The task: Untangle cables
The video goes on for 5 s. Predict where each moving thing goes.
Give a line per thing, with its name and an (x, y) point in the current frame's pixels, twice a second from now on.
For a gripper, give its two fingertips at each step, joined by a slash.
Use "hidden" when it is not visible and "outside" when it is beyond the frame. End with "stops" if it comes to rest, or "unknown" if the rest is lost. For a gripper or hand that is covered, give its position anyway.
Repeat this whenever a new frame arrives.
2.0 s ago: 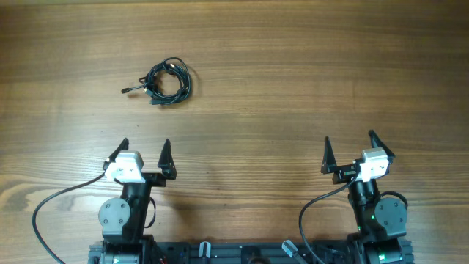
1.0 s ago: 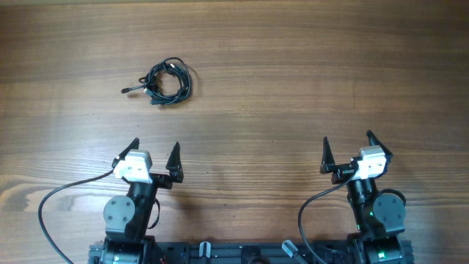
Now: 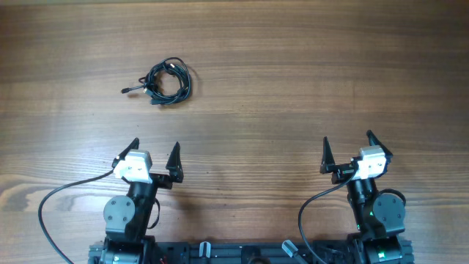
robot's left gripper: (138, 139)/(176, 144) (138, 139)/(176, 144) (138, 139)/(176, 144) (138, 139)/(176, 144) (138, 139)/(176, 144) (138, 139)/(176, 144) (138, 139)/(176, 144) (138, 139)/(176, 143) (135, 136)/(175, 141) (102, 127)/(154, 141) (102, 94)/(153, 97)

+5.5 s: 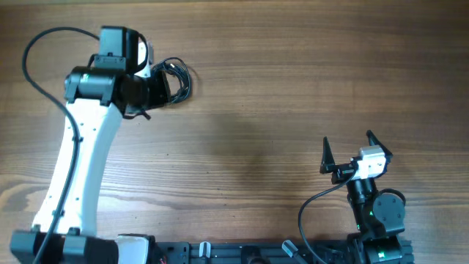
black coiled cable bundle: (166, 82) (166, 82) (161, 78) (179, 83) (192, 89) (186, 102) (181, 114) stops
robot's left gripper: (163, 95)/(163, 95) (150, 74)/(166, 67) (144, 78)/(164, 69) (167, 96)/(168, 95) (181, 92)/(182, 91) (160, 109)/(192, 94) (184, 112)/(184, 112) (166, 103)/(174, 99) (161, 113)/(174, 105) (158, 119)/(178, 107) (157, 120)/(179, 106)

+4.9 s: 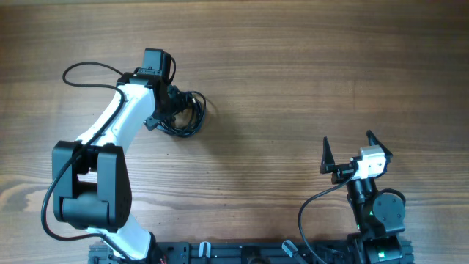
robot's left gripper: (157, 120)/(179, 106) (157, 119)/(180, 106) (156, 120)/(180, 105) (156, 120)/(181, 105) (154, 121)/(183, 104) (154, 121)/(183, 104) (154, 121)/(183, 104) (154, 121)/(183, 104) (154, 121)/(183, 104) (154, 125)/(183, 108) (155, 104)/(179, 87)

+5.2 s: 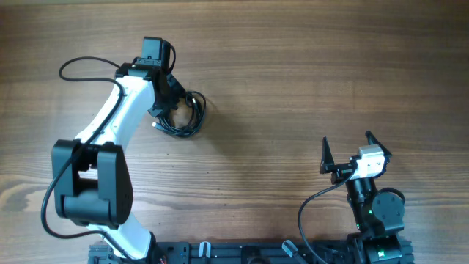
black coiled cable bundle: (181, 114) (177, 113) (177, 113) (177, 112) (177, 112) (177, 112) (182, 108) (192, 103) (214, 112) (220, 111) (226, 109)
robot's left gripper: (171, 101)/(171, 101) (168, 109)/(172, 106) (158, 98)/(163, 93) (158, 110)/(163, 103) (157, 107)/(162, 101) (158, 105)/(162, 99) (159, 105)/(159, 105) (176, 91)/(177, 90) (202, 94)/(202, 94) (212, 93)/(213, 93) (220, 97)/(220, 97)
robot's right gripper: (325, 139)/(366, 132) (325, 139)/(366, 132) (325, 139)/(366, 132) (325, 139)/(366, 132) (325, 139)/(366, 132) (325, 139)/(366, 132) (325, 139)/(366, 132) (326, 139)/(366, 132) (292, 168)/(318, 140) (296, 128)/(325, 102) (223, 123)/(224, 123)

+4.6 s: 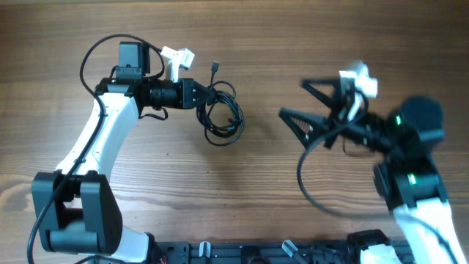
black coiled cable bundle: (220, 111) (227, 108) (232, 106) (235, 104) (235, 99) (217, 101) (236, 106) (237, 97) (238, 98) (230, 106) (225, 110)
robot's left gripper: (213, 94)/(213, 94) (223, 98)/(223, 98) (224, 100)/(224, 100) (225, 99)/(226, 99) (224, 99)/(224, 99) (205, 93)/(205, 93) (223, 97)/(223, 97) (228, 99)/(228, 99) (229, 101)/(229, 101) stops
robot's right gripper: (282, 112)/(301, 82) (218, 123)/(219, 123) (248, 97)/(254, 100) (235, 99)/(240, 105) (238, 100)/(239, 100) (244, 116)/(244, 116) (230, 112)/(238, 118) (236, 91)/(238, 94) (241, 106)/(245, 110) (229, 88)/(233, 94) (223, 94)/(227, 99)

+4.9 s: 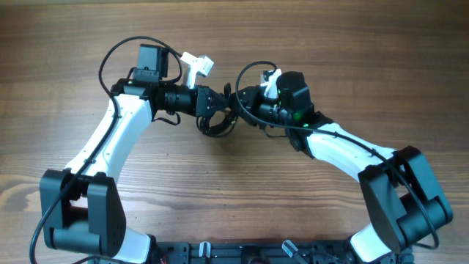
black coiled cable bundle: (222, 112) (233, 103) (237, 106) (236, 106) (237, 106) (237, 106) (234, 100) (229, 92) (223, 98) (217, 104) (213, 107)
robot's left gripper: (229, 104)/(229, 104) (213, 98)/(213, 98) (212, 97)/(215, 97) (220, 102)/(228, 100) (226, 108)/(232, 105) (231, 108)/(233, 106) (203, 96)/(203, 96) (212, 92)/(212, 92) (224, 99)/(224, 99) (220, 109)/(220, 109) (191, 110)/(191, 110)
robot's right gripper: (224, 98)/(229, 105) (240, 103)/(240, 103) (240, 107)/(240, 107) (235, 109)/(235, 109) (235, 108)/(236, 109) (237, 107)/(237, 107) (236, 101)/(239, 104) (224, 94)/(225, 96) (225, 83)/(225, 85) (223, 103)/(223, 103) (251, 109)/(252, 109)

